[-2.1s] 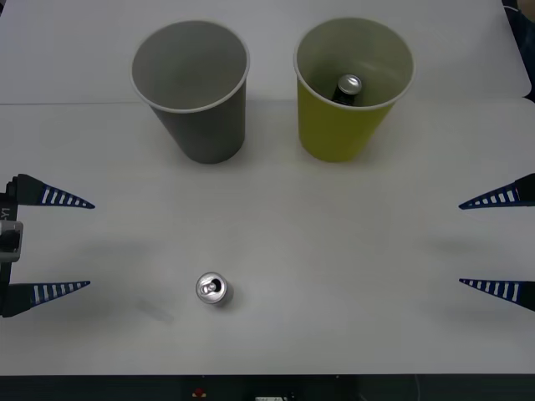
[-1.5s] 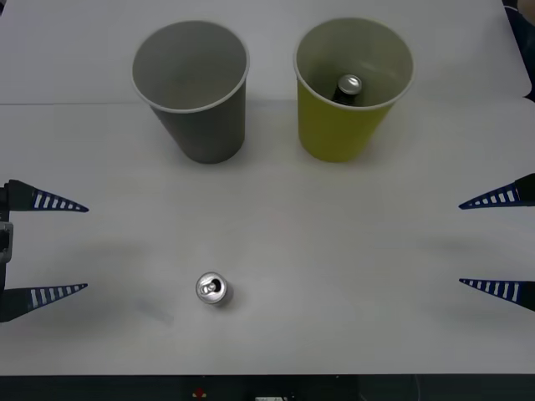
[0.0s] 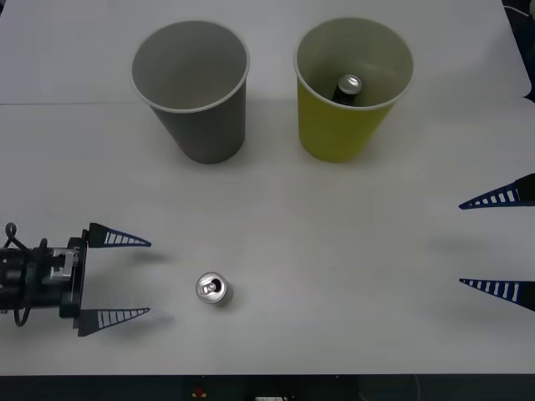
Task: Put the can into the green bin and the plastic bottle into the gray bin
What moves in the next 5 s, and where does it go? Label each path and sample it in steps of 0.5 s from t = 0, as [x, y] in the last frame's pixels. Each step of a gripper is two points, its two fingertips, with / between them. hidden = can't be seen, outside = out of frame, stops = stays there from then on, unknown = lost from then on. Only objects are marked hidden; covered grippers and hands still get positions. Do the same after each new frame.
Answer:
black and silver can with open top: [215, 290] [215, 290] [215, 290] [215, 290] [215, 287] [212, 276] [204, 264] [206, 254] [223, 234] [246, 199] [268, 163]
robot's left gripper: [146, 308]/[147, 248] [183, 311]/[183, 254] [213, 316]/[213, 258] [231, 316]/[229, 259] [229, 295]/[228, 279] [227, 277]/[227, 273] [218, 265]/[218, 261] [219, 259]/[219, 255] [240, 237]/[239, 233] [278, 208]/[276, 205] [281, 167]/[279, 163]

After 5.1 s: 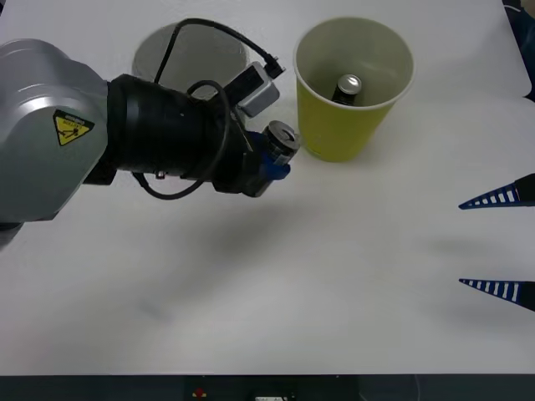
black and silver can with open top: [271, 159] [292, 100] [317, 50] [346, 31] [351, 47] [343, 94] [345, 102] stops
robot's left gripper: [282, 159]/[279, 156] [300, 99]/[297, 96] [327, 42]/[324, 39] [361, 22]/[358, 18] [359, 30]/[356, 26] [379, 47]/[346, 11] [340, 60]/[308, 9] [272, 114]/[252, 50] [210, 163]/[201, 93] [162, 212]/[158, 139] [120, 239]/[124, 168]

